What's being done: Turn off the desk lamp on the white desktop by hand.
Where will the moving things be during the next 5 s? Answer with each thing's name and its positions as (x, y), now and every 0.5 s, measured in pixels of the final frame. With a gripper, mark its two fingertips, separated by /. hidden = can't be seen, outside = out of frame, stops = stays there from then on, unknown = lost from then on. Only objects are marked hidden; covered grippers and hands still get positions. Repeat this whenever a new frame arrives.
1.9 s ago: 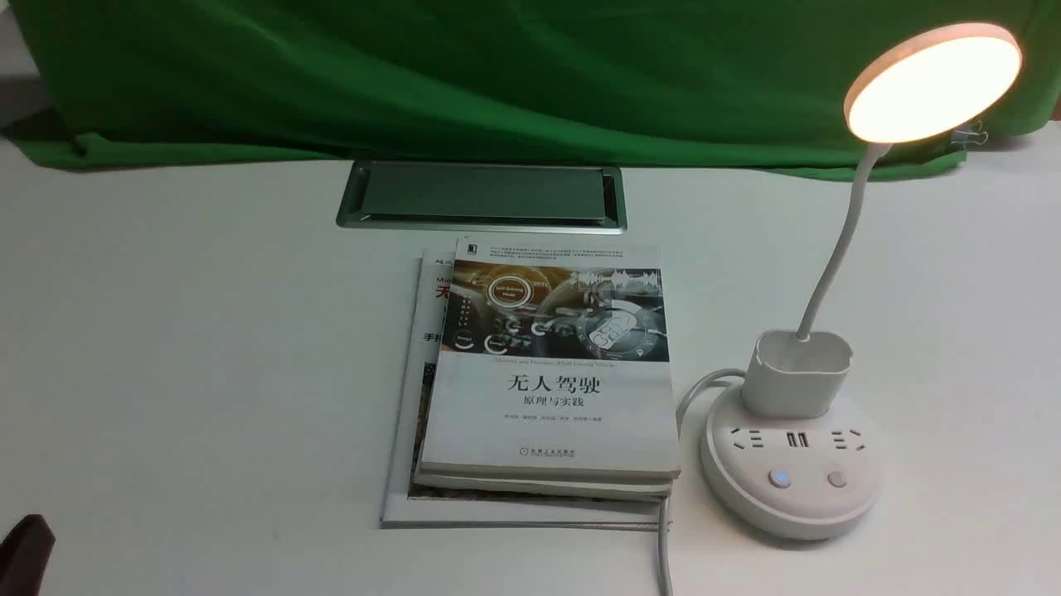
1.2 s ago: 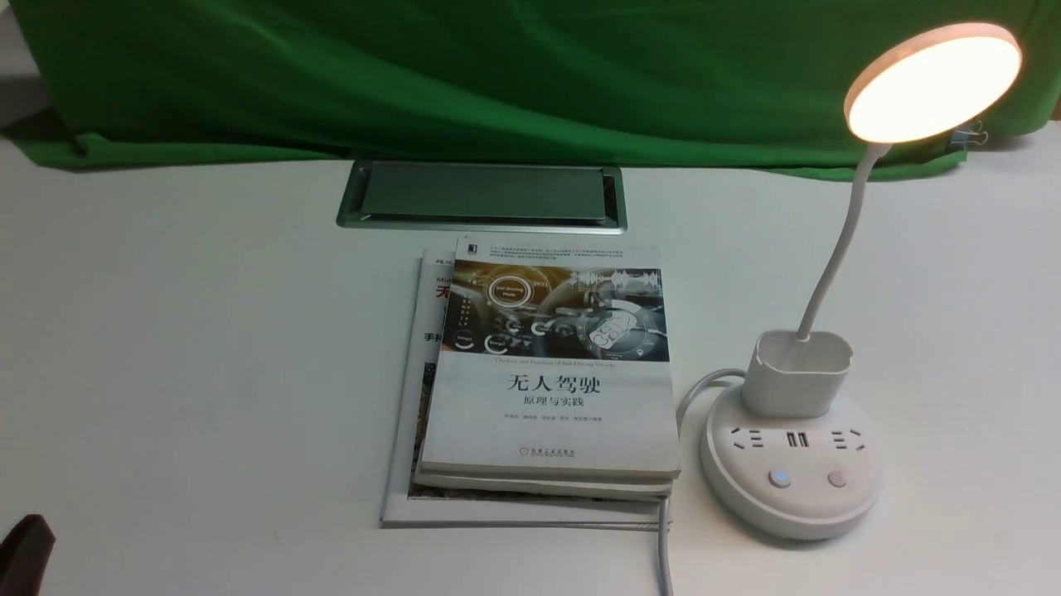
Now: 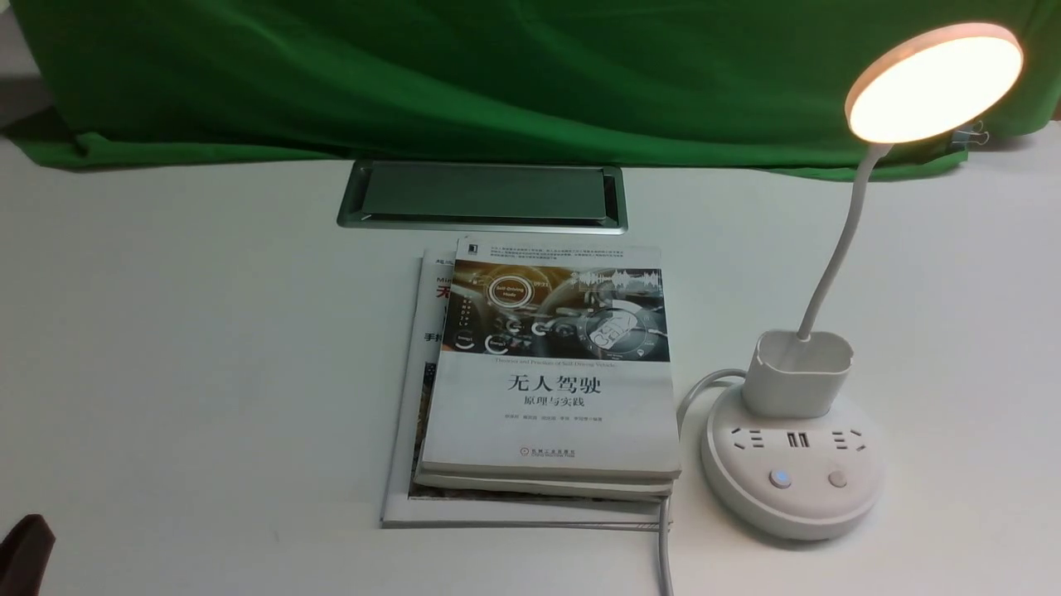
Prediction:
robot's right gripper: outside (1049, 472)/(1054, 472) (922, 478)/(926, 477) (848, 472)/(852, 472) (831, 491)/(835, 491) (832, 474)/(835, 474) (831, 481)/(834, 480) (840, 433)/(844, 432) (830, 477)/(833, 477) (841, 440)/(845, 439) (834, 474)/(837, 473)

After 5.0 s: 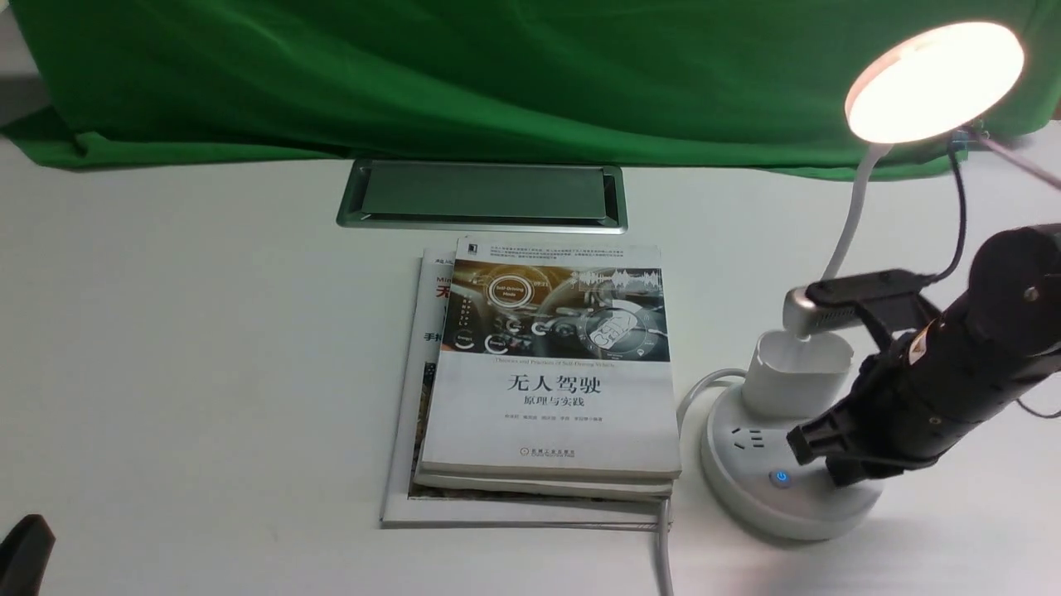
robot's right gripper: (834, 474)/(837, 473) (845, 469)/(848, 468) (971, 507)/(975, 505) outside outside outside outside stops

